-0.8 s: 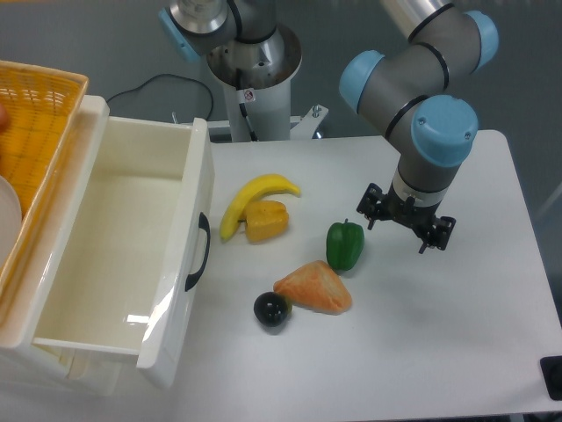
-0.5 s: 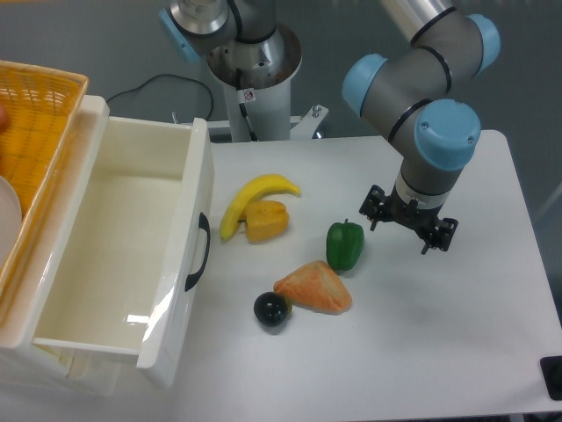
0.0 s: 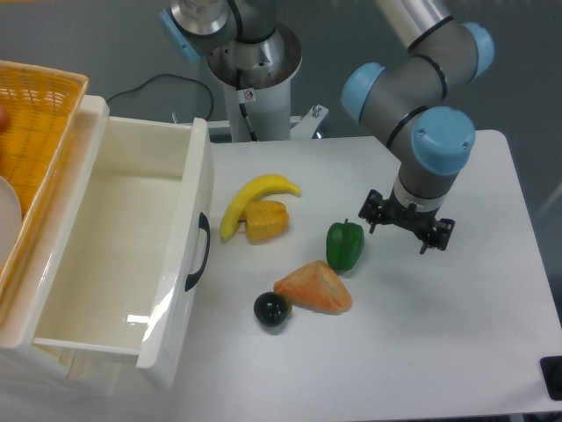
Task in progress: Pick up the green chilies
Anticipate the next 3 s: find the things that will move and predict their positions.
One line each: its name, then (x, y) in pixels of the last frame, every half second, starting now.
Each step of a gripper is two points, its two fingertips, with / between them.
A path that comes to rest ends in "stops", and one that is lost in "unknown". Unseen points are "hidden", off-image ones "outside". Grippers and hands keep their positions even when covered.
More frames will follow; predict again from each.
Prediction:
green bell pepper: (345, 245) (345, 245) (345, 245) (345, 245) (342, 246) (345, 248) (360, 253)
gripper: (424, 248)/(377, 230) (407, 240)/(361, 223) (377, 255)/(335, 235) (367, 251)/(326, 235) (360, 253)/(320, 239) (343, 249)/(336, 246) (360, 252)/(354, 250)

